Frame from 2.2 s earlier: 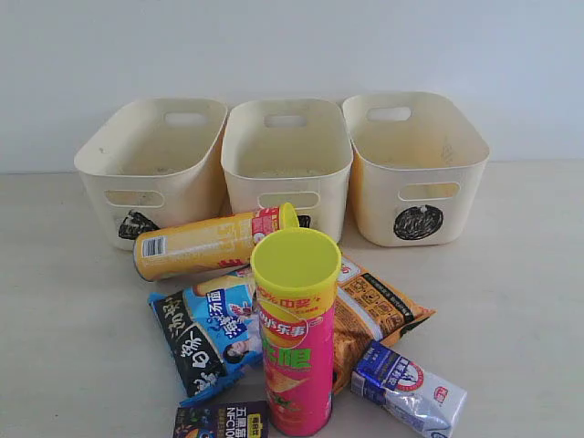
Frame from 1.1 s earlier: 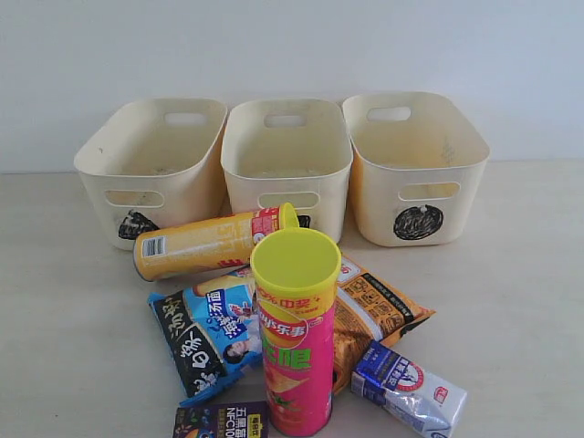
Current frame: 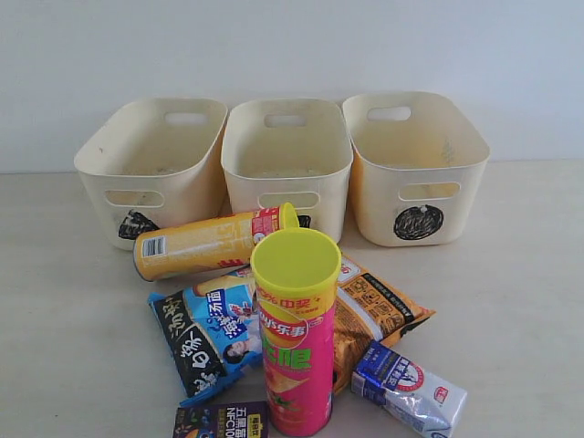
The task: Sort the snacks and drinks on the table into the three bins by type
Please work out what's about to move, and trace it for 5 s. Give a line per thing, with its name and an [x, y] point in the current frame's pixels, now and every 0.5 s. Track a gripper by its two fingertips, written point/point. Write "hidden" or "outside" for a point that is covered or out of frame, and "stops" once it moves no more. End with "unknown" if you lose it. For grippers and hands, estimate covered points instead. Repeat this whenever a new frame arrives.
pink Lay's chip can: [297, 332] [297, 332] [297, 332] [297, 332] [285, 337] [257, 257] [224, 184] [192, 155] [171, 136] [185, 151] [185, 151]
purple juice carton: [220, 426] [220, 426] [220, 426] [220, 426] [211, 432] [205, 435] stops
robot's right gripper: outside [452, 257]/[452, 257] [305, 364]/[383, 301] [278, 345]/[355, 299] [239, 338]/[317, 293] [226, 287]/[286, 253] outside [74, 19]/[138, 8] [110, 100]/[175, 85] [104, 131]/[104, 131] [233, 203]/[233, 203]

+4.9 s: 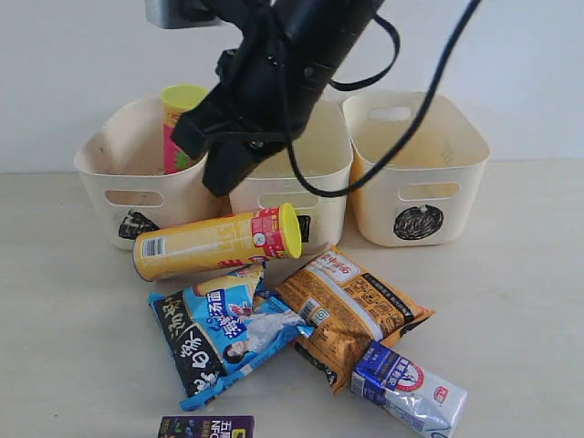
pink Lay's chip can: [185, 151] [186, 151] [179, 151] stops
blue and white milk carton: [409, 391] [409, 391] [409, 391] [409, 391] [410, 384] [401, 319] [322, 89] [279, 115] [278, 197] [268, 198] hidden
robot's right gripper: [208, 184]/[208, 184] [320, 302]/[320, 302] [404, 364]/[404, 364] [384, 404]/[426, 360] [389, 407]/[414, 382] [377, 337]/[403, 313] [299, 94]/[333, 87] [262, 118]/[291, 114] [262, 147]/[297, 139] [273, 134]/[294, 128] [305, 205]/[306, 205]

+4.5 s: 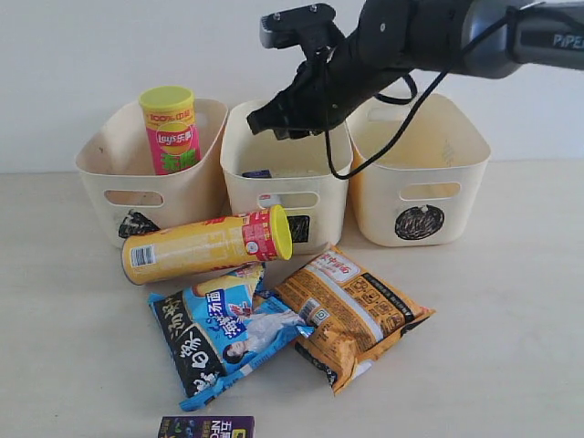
purple juice carton: [205, 435] [205, 435] [205, 435] [205, 435] [205, 435] [205, 435] [220, 402] [228, 231] [283, 96] [294, 114] [294, 170]
robot's right gripper: [273, 134]/[294, 128] [305, 205]/[306, 205] [233, 309]/[233, 309] outside/[196, 430] outside/[217, 421] outside/[208, 418] outside/[211, 424] [216, 231]/[233, 189] [270, 76]/[306, 67] [276, 116]/[306, 113] [271, 147]/[313, 141]

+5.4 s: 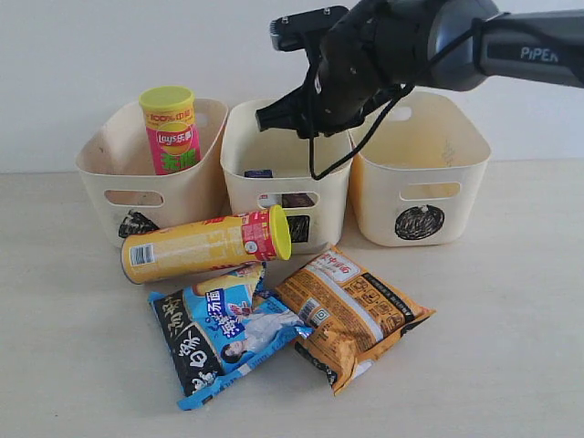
orange noodle packet: [349, 315] [349, 315] [349, 315] [349, 315] [349, 315] [349, 315] [346, 314] [351, 305] [385, 247] [425, 128] [436, 72]
robot's right gripper: [303, 130]/[329, 125] [319, 190]/[319, 189] [304, 230]/[305, 229] [406, 265]/[406, 266] [405, 287]/[442, 316] [379, 283]/[418, 328] [333, 297]/[374, 329] [372, 302]/[379, 308] [407, 253]/[412, 255] [471, 103]/[477, 104] [471, 51]/[477, 53]

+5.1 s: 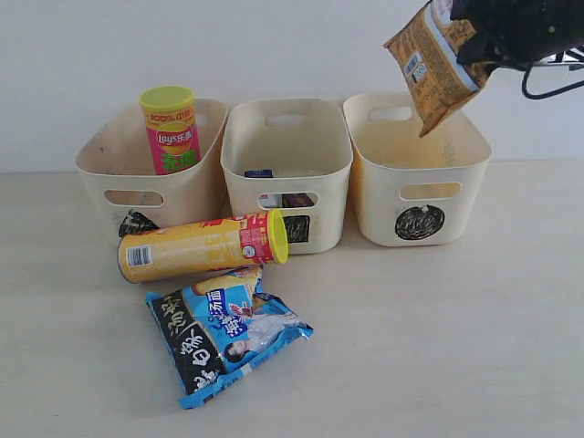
orange noodle packet: [438, 60] [435, 107] [431, 153] [431, 162] stops
robot's right gripper: [463, 56]/[468, 58] [425, 111]/[448, 121] [437, 55]/[448, 60] [411, 108]/[411, 108] [392, 243]/[392, 243] [330, 340]/[336, 346] [309, 303]/[346, 349] [280, 300]/[324, 336] [232, 316]/[277, 347] [228, 317]/[266, 343] [246, 336]/[251, 339]

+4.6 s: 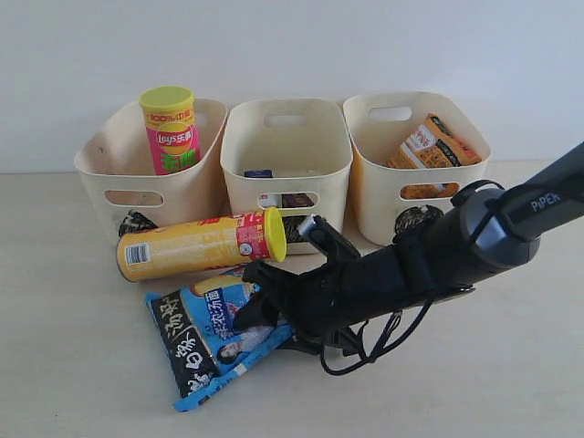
yellow Lay's chip can: [202, 245] [192, 239] [204, 244] [240, 261] stops
blue and black noodle packet: [219, 333] [230, 337] [252, 314] [317, 226] [401, 130] [445, 66] [426, 102] [402, 144] [391, 164] stops
robot's right gripper: [235, 321]/[264, 341] [246, 338]/[252, 341] [271, 287]/[273, 288] [333, 203]/[335, 204] [433, 106]/[435, 106] [473, 38]/[475, 39] [433, 89]/[437, 91] [439, 70]/[443, 71] outside outside outside

